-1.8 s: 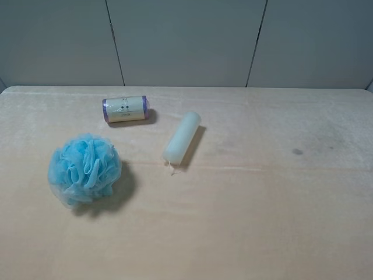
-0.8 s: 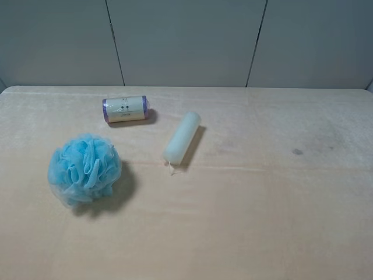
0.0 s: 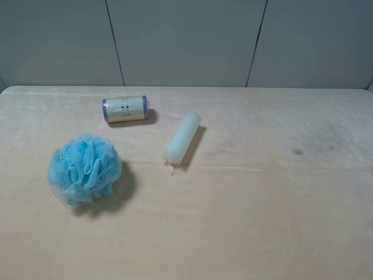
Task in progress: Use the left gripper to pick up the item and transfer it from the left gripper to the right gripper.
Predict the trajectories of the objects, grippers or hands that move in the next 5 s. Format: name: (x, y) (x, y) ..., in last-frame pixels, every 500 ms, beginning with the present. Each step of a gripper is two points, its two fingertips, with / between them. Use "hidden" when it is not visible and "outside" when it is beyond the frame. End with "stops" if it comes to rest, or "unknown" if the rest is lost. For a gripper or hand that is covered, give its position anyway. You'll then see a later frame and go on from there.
blue mesh bath sponge: (85, 170) (85, 170) (85, 170) (85, 170) (85, 171) (86, 173) (83, 146) (80, 117) (77, 89) (127, 77) (179, 85)
left gripper: outside outside outside (47, 141)/(0, 133) (74, 160)/(30, 153) (103, 181)/(62, 174) (95, 159)/(64, 153) (86, 136)/(66, 131) (77, 113)/(67, 109) (126, 107)/(116, 104) (174, 116)/(165, 112)

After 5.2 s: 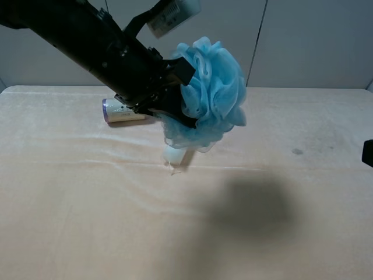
blue mesh bath sponge: (202, 95) (224, 96) (224, 94) (224, 92) (221, 91) (217, 93) (213, 95) (209, 97) stops
left gripper: (196, 125)/(186, 121) (216, 125)/(206, 121) (218, 123)/(207, 120) (222, 122)/(210, 120) (228, 119)/(213, 120) (233, 120)/(208, 126) (244, 120)/(197, 141) (237, 121)/(187, 138) (186, 103)/(139, 111) outside outside
right gripper: (363, 152)/(372, 117) (318, 148)/(361, 103) (256, 145)/(292, 94) (209, 142)/(238, 89) (201, 135)/(222, 95) (206, 120)/(212, 107) stops

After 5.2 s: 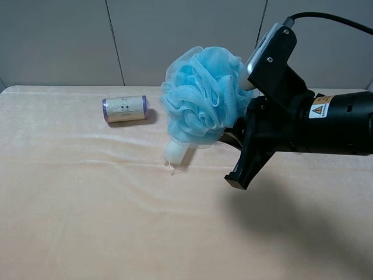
blue mesh bath sponge: (208, 97) (208, 97) (208, 100) (215, 100) (251, 80) (302, 101) (285, 126) (278, 133) (282, 134) stops
right gripper: (205, 120)/(211, 107) (204, 120)/(211, 107) (203, 123)/(210, 111) (209, 126)/(214, 116) (244, 106)/(250, 100) (292, 118)/(300, 119) (275, 140)/(289, 140) (268, 143)/(304, 135) (294, 115)/(338, 110) (347, 121)/(372, 117) outside

